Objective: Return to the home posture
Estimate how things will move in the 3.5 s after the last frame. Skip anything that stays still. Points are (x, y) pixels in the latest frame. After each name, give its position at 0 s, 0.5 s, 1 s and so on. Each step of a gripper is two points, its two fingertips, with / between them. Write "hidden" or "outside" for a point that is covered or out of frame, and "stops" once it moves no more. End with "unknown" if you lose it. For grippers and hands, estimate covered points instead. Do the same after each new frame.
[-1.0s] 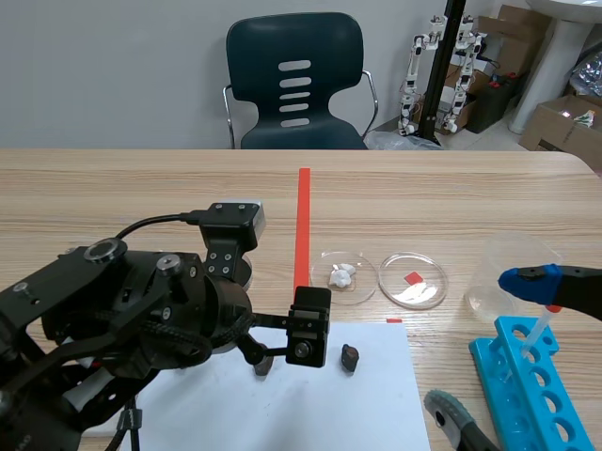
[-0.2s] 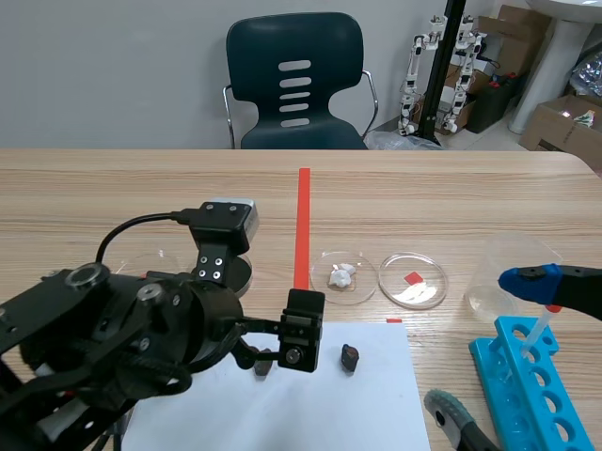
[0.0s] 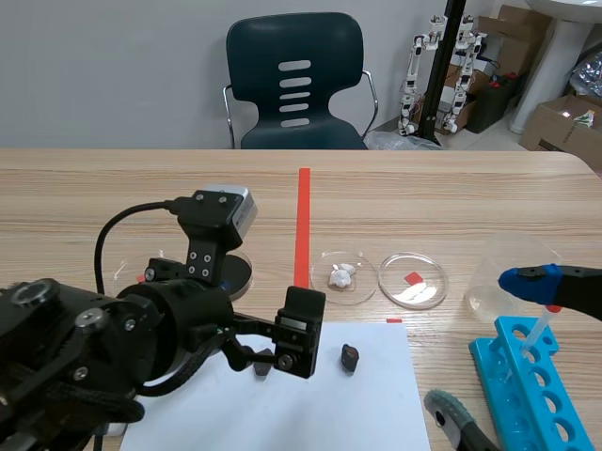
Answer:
left gripper: (222, 278)/(307, 299) (153, 264)/(236, 292) (59, 283)/(139, 323) (0, 324)/(73, 367) (0, 316)/(75, 360) (0, 322)/(80, 367) stops

